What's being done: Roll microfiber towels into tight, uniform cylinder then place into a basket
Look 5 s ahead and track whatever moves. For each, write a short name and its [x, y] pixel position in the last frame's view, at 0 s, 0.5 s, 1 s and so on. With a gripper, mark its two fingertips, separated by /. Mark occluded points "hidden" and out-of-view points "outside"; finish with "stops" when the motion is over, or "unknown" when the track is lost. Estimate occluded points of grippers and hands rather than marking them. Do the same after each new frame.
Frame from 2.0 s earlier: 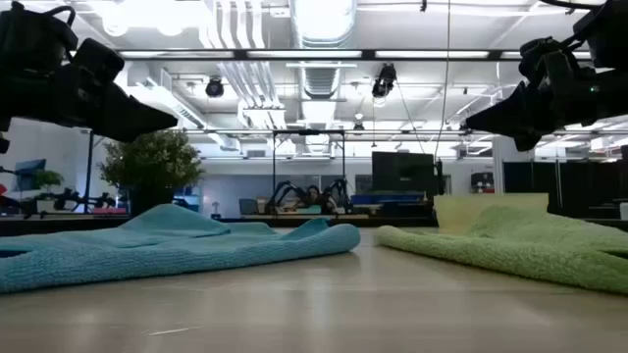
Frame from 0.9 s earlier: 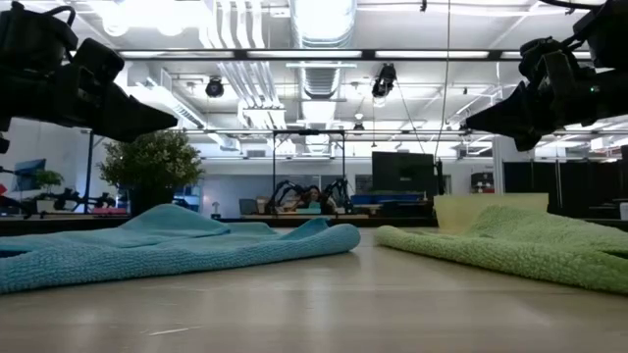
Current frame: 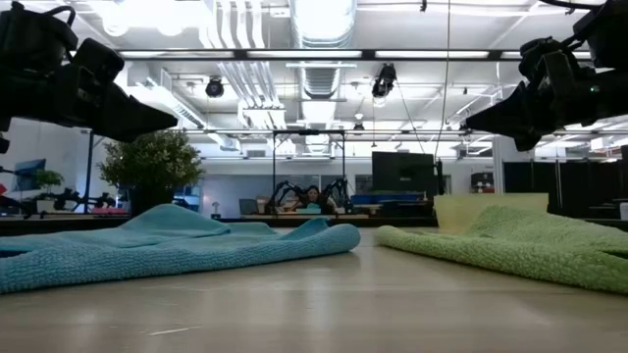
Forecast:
robot's left gripper: [176, 135]/[173, 133] [176, 135]/[173, 133] [176, 135]/[173, 133] [176, 135]/[173, 133] [177, 129]/[174, 127] [177, 24]/[171, 16] [248, 82]/[247, 74] [316, 140]/[318, 136] [286, 150]/[289, 147] [254, 173]/[257, 173] [242, 183]/[247, 184]
robot's right gripper: [465, 125]/[465, 125] [465, 125]/[465, 125] [465, 125]/[465, 125] [465, 125]/[465, 125] [462, 96]/[462, 96] [462, 101]/[462, 101] [454, 95]/[454, 95] [447, 104]/[446, 105] [405, 134]/[399, 140] [382, 149]/[376, 151] [388, 136]/[382, 138]

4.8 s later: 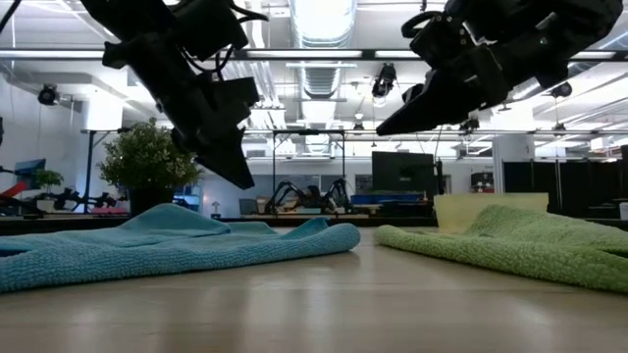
blue microfiber towel: [167, 247] [167, 247] [167, 247] [167, 247] [166, 247] [164, 246] [165, 246] [163, 245] [156, 243] [150, 241] [147, 241]
robot's left gripper: [247, 180]/[251, 180] [239, 186]/[243, 187] [221, 205]/[226, 206] [218, 216]/[229, 219] [213, 229]/[225, 234] [214, 225]/[222, 228] [230, 217]/[230, 217] [198, 204]/[198, 204] [147, 192]/[147, 192] [111, 185]/[112, 185] [96, 195]/[97, 195]
robot's right gripper: [383, 130]/[377, 133] [389, 138]/[384, 139] [390, 139]/[384, 140] [390, 140]/[385, 141] [390, 141]/[385, 142] [391, 142]/[386, 143] [391, 142]/[386, 143] [400, 155]/[395, 156] stops

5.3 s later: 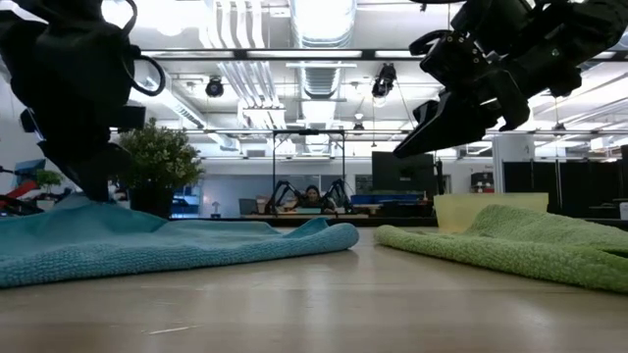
blue microfiber towel: [146, 241] [146, 242] [146, 243] [146, 243] [146, 243] [147, 243] [148, 243] [149, 243] [158, 240] [174, 232] [182, 225]
robot's left gripper: [101, 190]/[105, 194] [104, 183]/[117, 193] [106, 182]/[119, 191] [91, 179]/[107, 188] [112, 168]/[128, 176] [139, 160]/[153, 166] [141, 161]/[155, 167] [141, 164]/[155, 169] [147, 167]/[161, 171] [217, 142]/[227, 137] [269, 131]/[279, 122]
robot's right gripper: [400, 155]/[395, 156] [389, 159]/[381, 160] [343, 211]/[332, 205] [340, 212]/[325, 208] [336, 203]/[321, 201] [324, 219]/[316, 217] [312, 242]/[305, 238] [320, 226]/[319, 226] [320, 213]/[320, 213] [322, 181]/[322, 181] [319, 148]/[319, 148]

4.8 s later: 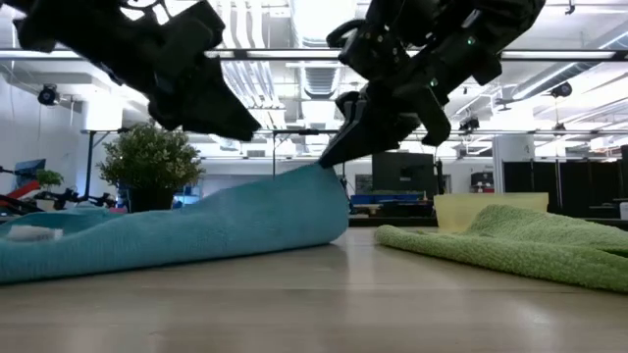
blue microfiber towel: [181, 227] [183, 222] [186, 221] [189, 222] [192, 223] [193, 223] [190, 217] [190, 215] [190, 214] [201, 189] [238, 127]
robot's left gripper: [252, 131]/[260, 123] [297, 127]/[307, 115] [307, 150]/[318, 142] [271, 184]/[274, 174] [249, 200]/[246, 189] [239, 192]/[239, 191] [218, 186]/[218, 185] [187, 182]/[187, 181] [186, 184]/[185, 182] [163, 169]/[163, 169] outside
robot's right gripper: [321, 162]/[321, 162] [322, 146]/[322, 146] [323, 147]/[322, 147] [331, 153]/[331, 152] [343, 146]/[343, 146] [350, 152]/[350, 152] [351, 153]/[351, 153] [354, 156]/[354, 156] [354, 156]/[354, 155] [359, 113]/[359, 113] [402, 40]/[402, 40]

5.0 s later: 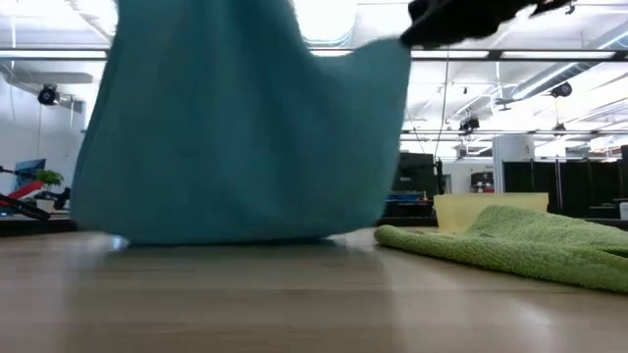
blue microfiber towel: [238, 127] [234, 127] [201, 127] [196, 88] [243, 118] [253, 114] [262, 114] [227, 109] [134, 227] [85, 220] [78, 195]
robot's right gripper: [402, 40]/[402, 40] outside outside outside outside outside outside outside outside outside [254, 2]/[255, 18]

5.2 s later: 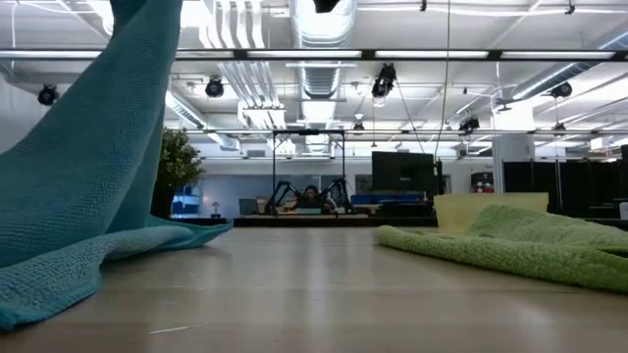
blue microfiber towel: [83, 191] [85, 189] [87, 186] [101, 182] [106, 182] [111, 182] [125, 179] [219, 143] [292, 138] [304, 145] [304, 153]
robot's left gripper: outside outside outside outside outside outside outside outside outside outside [222, 19]/[210, 5]
robot's right gripper: outside outside outside [122, 26]/[130, 67] [144, 122]/[149, 142] [186, 189]/[187, 189] [233, 175]/[233, 174] [306, 67]/[306, 67] [351, 2]/[351, 2] outside [327, 9]/[327, 9]

